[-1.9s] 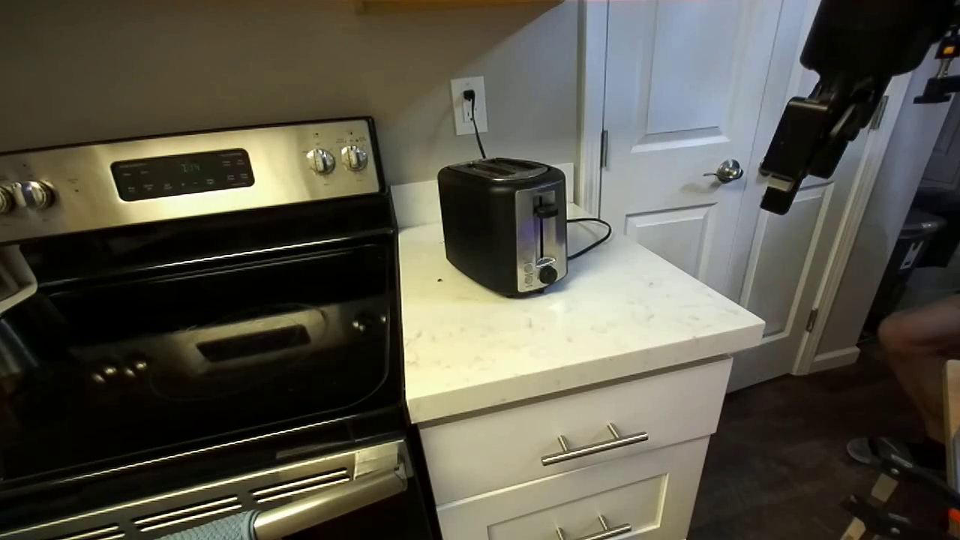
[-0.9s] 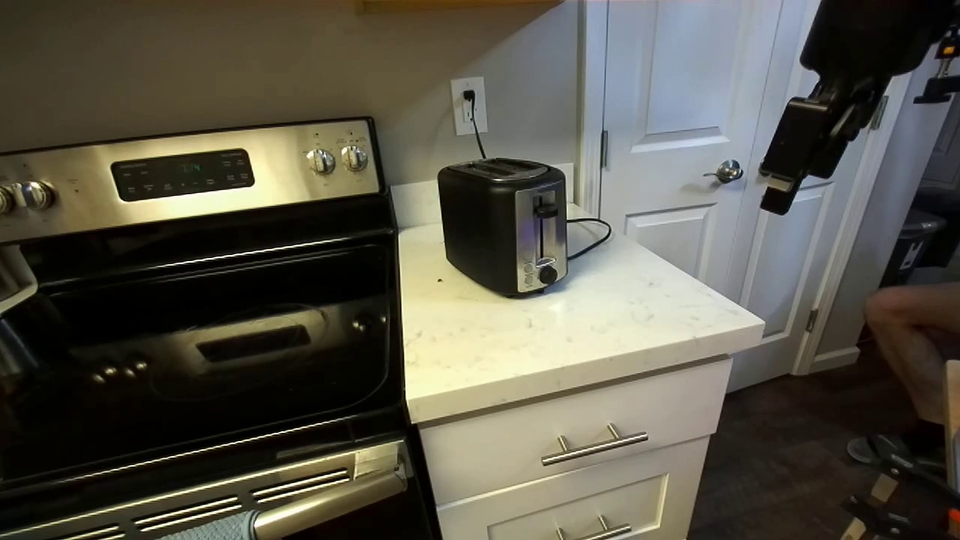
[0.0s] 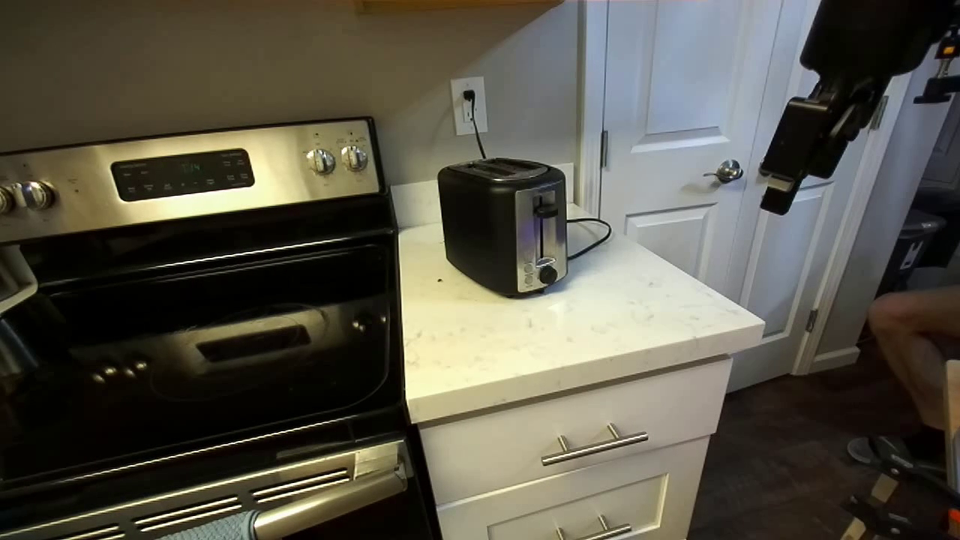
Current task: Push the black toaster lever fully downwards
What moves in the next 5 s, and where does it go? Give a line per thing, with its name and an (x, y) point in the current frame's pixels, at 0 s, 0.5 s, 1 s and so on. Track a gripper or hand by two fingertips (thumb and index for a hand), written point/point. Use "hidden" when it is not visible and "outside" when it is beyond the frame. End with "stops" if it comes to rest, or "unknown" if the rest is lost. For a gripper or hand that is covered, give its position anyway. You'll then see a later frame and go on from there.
human hand: outside outside outside outside (950, 256)/(958, 268) (940, 272)/(957, 288) (919, 284)/(941, 306) (908, 290)/(930, 315) (915, 301)/(938, 327) outside outside
gripper: (817, 175)/(774, 208) (815, 174)/(772, 206) (788, 169)/(746, 198) (744, 179)/(718, 195) (672, 178)/(667, 181) (618, 178)/(617, 178) (575, 192)/(574, 192) (554, 206)/(554, 206) (545, 213)/(545, 213) (539, 225)/(539, 225) (540, 241)/(540, 241)

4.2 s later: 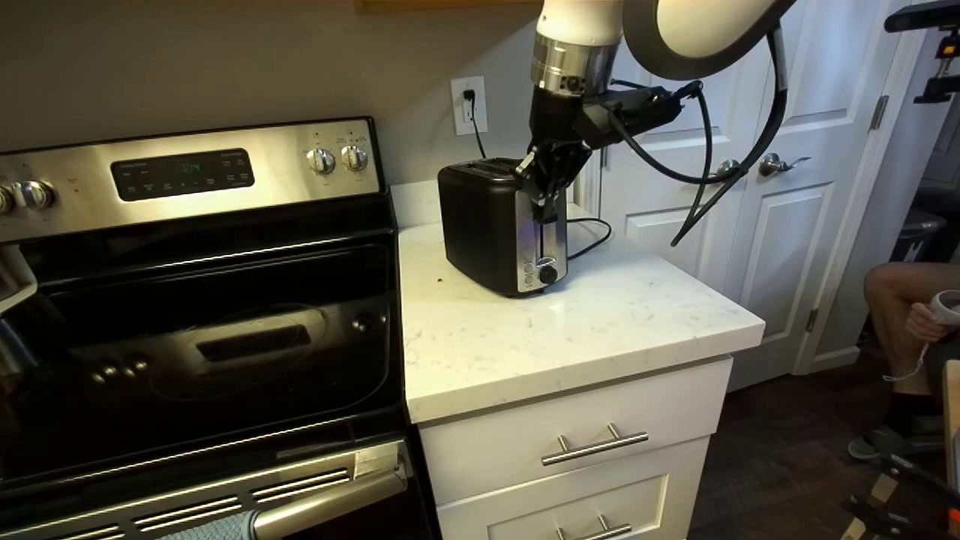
human hand: (919, 306)/(943, 332) outside outside outside (941, 264)/(957, 279) (926, 277)/(950, 298) (912, 283)/(937, 306) (912, 272)/(934, 296) (910, 285)/(931, 309) (912, 292)/(933, 316) (915, 299)/(936, 323)
gripper: (542, 215)/(542, 215) (540, 236)/(540, 236) (538, 240)/(537, 241) (546, 207)/(545, 207) (583, 191)/(583, 192) (600, 186)/(599, 186) (597, 208)/(597, 208) (578, 194)/(578, 194) (568, 193)/(568, 193) (555, 207)/(554, 207) (549, 209)/(548, 209)

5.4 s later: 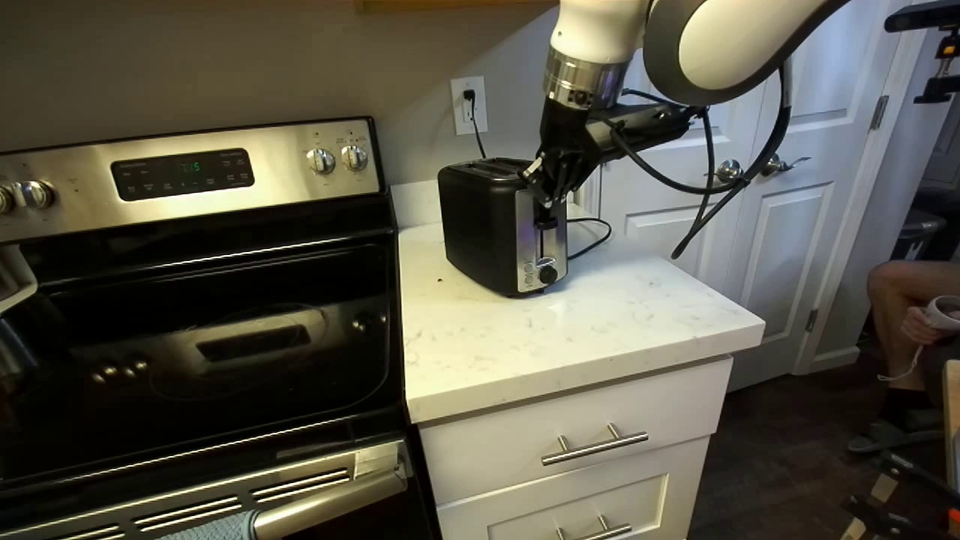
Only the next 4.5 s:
black toaster lever: (547, 224) (547, 237) (547, 237) (547, 238) (547, 248) (547, 255) stops
human hand: (915, 309)/(938, 334) (921, 310)/(942, 335) (946, 261)/(958, 276) outside outside outside (953, 303)/(958, 322) outside outside outside
gripper: (549, 216)/(548, 216) (549, 230)/(549, 230) (549, 231)/(549, 231) (549, 231)/(548, 231) (550, 238)/(549, 239) (549, 247)/(549, 247) (546, 248)/(545, 248) (544, 247)/(544, 247) (541, 249)/(540, 249) (546, 270)/(546, 270)

